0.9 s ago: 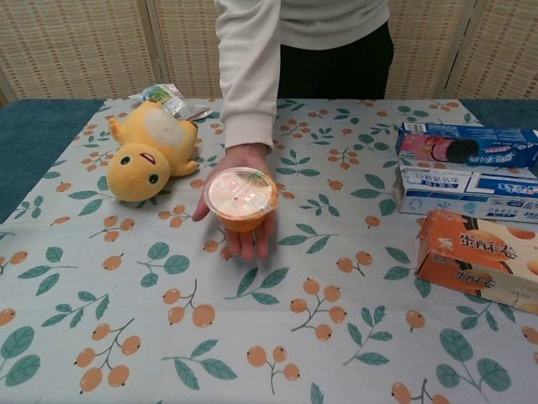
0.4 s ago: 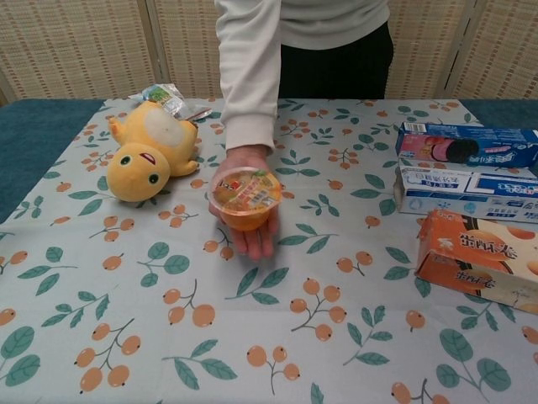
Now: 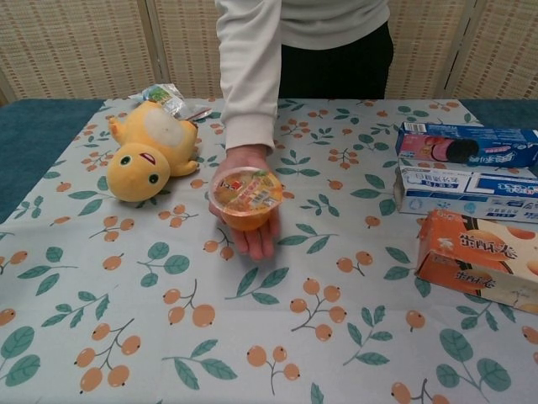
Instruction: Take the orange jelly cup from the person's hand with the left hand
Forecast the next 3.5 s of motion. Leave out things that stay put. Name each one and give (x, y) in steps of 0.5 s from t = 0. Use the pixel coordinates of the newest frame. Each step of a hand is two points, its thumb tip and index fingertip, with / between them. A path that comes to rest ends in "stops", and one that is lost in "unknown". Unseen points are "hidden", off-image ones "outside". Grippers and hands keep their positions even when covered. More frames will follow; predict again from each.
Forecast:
orange jelly cup: (246, 198) (245, 198) (243, 197) (245, 197) (240, 189) (177, 182) (131, 210) (122, 227)
left robot hand: outside (100, 204)/(180, 113) (190, 218)/(267, 146) (221, 229)/(293, 166) (226, 221)/(280, 169) (167, 215)/(215, 166) (117, 242)/(169, 194) (93, 238)/(154, 175)
human hand on the right: (214, 211)/(243, 251) (212, 210)/(242, 251) (211, 210)/(241, 251) (214, 211)/(243, 251) (217, 212)/(245, 253) (226, 215)/(252, 252) stops

